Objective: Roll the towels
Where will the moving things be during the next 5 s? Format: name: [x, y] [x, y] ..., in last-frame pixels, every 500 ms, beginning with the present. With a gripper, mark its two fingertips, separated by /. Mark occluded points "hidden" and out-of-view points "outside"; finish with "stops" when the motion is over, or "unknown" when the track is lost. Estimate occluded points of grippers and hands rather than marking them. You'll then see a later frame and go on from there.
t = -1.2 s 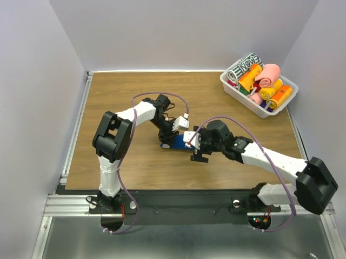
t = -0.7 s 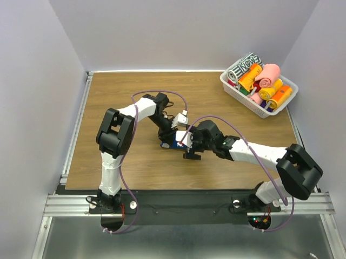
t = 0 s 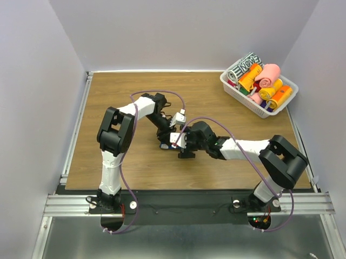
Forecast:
rolled blue towel: [177, 142] [176, 144] [176, 145] [182, 134] [225, 102] [289, 72] [283, 78] [280, 82] [280, 86] stops
robot's left gripper: [173, 141]/[172, 147] [172, 144]/[171, 149] [170, 141]/[169, 148] [145, 105]/[151, 116] [141, 93]/[152, 103] [146, 92]/[159, 103] [146, 97]/[159, 107] [146, 98]/[159, 107] [145, 97]/[158, 107] [145, 97]/[158, 107] [140, 96]/[155, 103]
robot's right gripper: [182, 149]/[184, 131] [182, 149]/[183, 133] [183, 148]/[183, 144] [188, 142]/[190, 138] [213, 103]/[217, 102] [286, 75]/[289, 78] [278, 81]/[280, 85] [276, 84]/[277, 89] [273, 82]/[278, 96] [279, 81]/[286, 96] [287, 74]/[299, 86]

